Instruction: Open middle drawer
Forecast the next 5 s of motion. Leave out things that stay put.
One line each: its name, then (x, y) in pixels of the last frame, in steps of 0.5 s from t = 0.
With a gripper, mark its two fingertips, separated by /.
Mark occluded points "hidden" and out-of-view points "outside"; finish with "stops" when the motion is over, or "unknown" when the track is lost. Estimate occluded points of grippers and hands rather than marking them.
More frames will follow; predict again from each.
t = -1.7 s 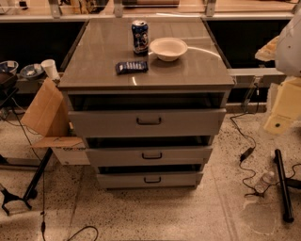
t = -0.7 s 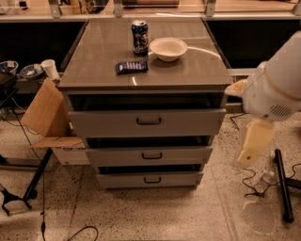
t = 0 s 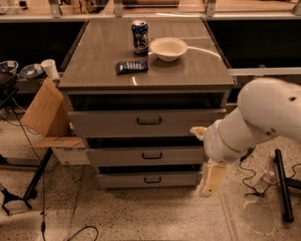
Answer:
robot gripper: (191, 130)/(205, 195) (171, 141)/(186, 198) (165, 145)/(180, 199) (159, 143)/(170, 193) (157, 141)/(162, 186) (156, 140)/(158, 181) (156, 140)/(157, 179) (156, 140)/(155, 177) (157, 143)/(157, 179) (161, 146)/(159, 181) (165, 150)/(161, 184)

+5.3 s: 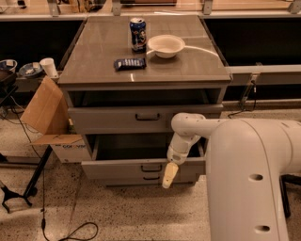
gray drawer with black handle: (148, 158) (148, 160) (148, 161) (148, 162) (148, 166) (149, 170) stops
robot gripper: (168, 155)/(166, 187) (169, 159)/(169, 192) (170, 162)/(172, 196) (170, 165)/(173, 198) (174, 171)/(179, 204) (178, 177)/(185, 209) (182, 181)/(190, 217) (184, 182)/(193, 220) (183, 176)/(189, 216) (169, 163)/(171, 204) (158, 160)/(159, 197)

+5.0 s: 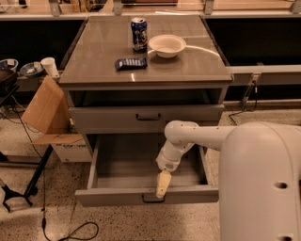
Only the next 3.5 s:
gray drawer with black handle: (149, 172) (149, 172) (149, 172) (149, 172) (150, 174) (149, 177) (149, 179) (149, 180)
robot gripper: (158, 160)/(159, 197) (165, 168)/(169, 203) (173, 177)/(180, 210) (177, 185)/(188, 218) (177, 189)/(191, 224) (178, 193)/(194, 229) (179, 196)/(198, 232) (188, 201)/(209, 238)

